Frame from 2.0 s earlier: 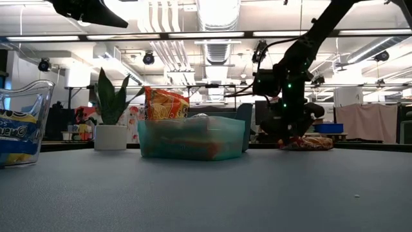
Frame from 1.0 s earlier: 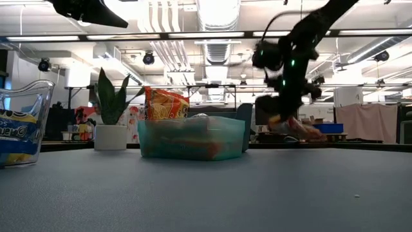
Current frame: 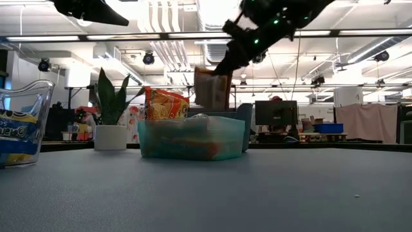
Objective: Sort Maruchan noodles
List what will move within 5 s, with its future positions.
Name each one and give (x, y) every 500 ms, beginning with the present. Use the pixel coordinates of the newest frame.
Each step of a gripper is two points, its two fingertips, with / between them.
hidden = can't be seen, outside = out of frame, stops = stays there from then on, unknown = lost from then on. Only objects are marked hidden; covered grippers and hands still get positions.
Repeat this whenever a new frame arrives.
red ramen packet: (212, 89) (208, 114) (212, 122) stops
robot's left gripper: (129, 25)/(129, 25) (129, 25)/(129, 25) (129, 25)/(129, 25) (129, 25)/(129, 25) (138, 10)/(138, 10) (152, 6)/(152, 6) outside outside outside outside outside
robot's right gripper: (214, 71)/(214, 71) (208, 95)/(208, 95) (215, 102)/(215, 102) (218, 97)/(220, 97) (235, 66)/(236, 68) (281, 62)/(281, 63) (408, 49)/(407, 50) outside (385, 132)/(385, 132) (337, 83)/(337, 84) (344, 91)/(344, 91)

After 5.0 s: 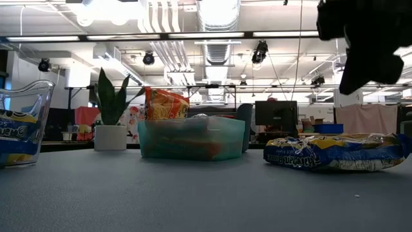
blue and yellow soy sauce ramen packet: (337, 152) (337, 152) (337, 152) (338, 152) (339, 152) (339, 152) (339, 153) (340, 152) (340, 149) (339, 145) (335, 139)
robot's left gripper: outside (236, 31)/(236, 31) (291, 84)/(291, 84) (304, 117)/(304, 117) (303, 142)/(303, 142) (293, 155)/(293, 155) (293, 156)/(293, 156) (310, 134)/(310, 134) (304, 150)/(304, 150) (302, 154)/(302, 154) (297, 143)/(297, 143)
robot's right gripper: (344, 91)/(344, 91) (354, 105)/(356, 110) (362, 126)/(368, 138) (355, 131)/(361, 152) (353, 127)/(359, 150) (346, 123)/(353, 147) (339, 121)/(348, 144) (342, 122)/(350, 145) (342, 131)/(349, 153) (333, 137)/(339, 158) (331, 130)/(333, 146)

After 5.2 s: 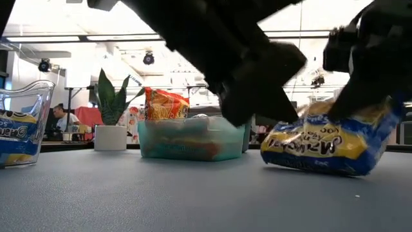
blue and yellow soy sauce ramen packet: (333, 136) (323, 130) (321, 130) (318, 130) (314, 130) (312, 127) (310, 123) (306, 94) hidden (8, 5) (5, 28)
robot's left gripper: (294, 117)/(294, 117) (269, 44)/(269, 44) (253, 26)/(255, 23) (254, 60)/(265, 50) (259, 82)/(274, 66) (257, 95)/(269, 80) (262, 86)/(266, 81) (260, 79)/(263, 73) outside outside outside
robot's right gripper: (329, 122)/(329, 139) (318, 97)/(314, 114) (314, 92)/(312, 110) (313, 102)/(306, 117) (301, 118)/(289, 124) (299, 104)/(282, 108) (295, 99)/(279, 104) (286, 29)/(276, 45) outside outside/(290, 11) outside/(289, 11)

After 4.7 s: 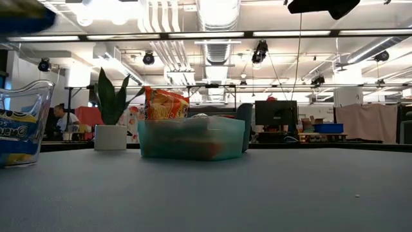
blue and yellow soy sauce ramen packet: (8, 5) (3, 44) (3, 65) (5, 88) (5, 96) (5, 97) (6, 100) stops
robot's left gripper: outside outside outside outside outside outside outside (31, 40)/(31, 40) outside outside outside
robot's right gripper: outside/(289, 11) outside/(289, 11) outside/(289, 11) outside/(288, 10) outside/(288, 10) outside/(288, 10) outside/(288, 10) (300, 7)/(299, 32) outside outside outside

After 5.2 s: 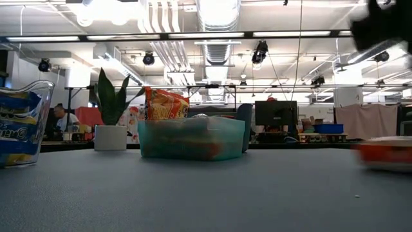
orange chicken ramen packet: (404, 154) (383, 154) (379, 154) (379, 154) (379, 154) (378, 154) (375, 154) (375, 154) (375, 153) (373, 153) (371, 153)
robot's left gripper: outside outside outside outside (328, 67)/(348, 70) (361, 103)/(393, 118) (353, 105)/(388, 123) (347, 124)/(378, 155) (338, 134)/(366, 162) (335, 148)/(358, 170) (334, 148)/(353, 167)

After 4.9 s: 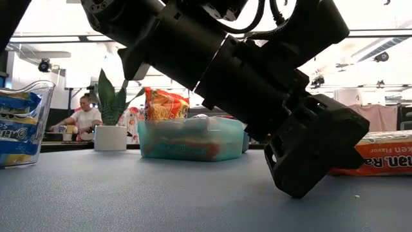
orange chicken ramen packet: (371, 153) (369, 153) (366, 153) (362, 151) (360, 139) (341, 125) (322, 112) (316, 141) (315, 157) stops
robot's left gripper: (336, 151)/(353, 168) (320, 150)/(343, 173) (324, 159)/(332, 167) (328, 155)/(328, 155) (318, 122)/(318, 122) (296, 86)/(296, 86) (287, 55)/(287, 55) (269, 0)/(269, 0) (242, 42)/(242, 42) (221, 113)/(228, 103) (213, 131)/(238, 101)
robot's right gripper: outside outside outside outside outside outside outside outside outside (405, 111)/(404, 111) (409, 112)/(406, 122)

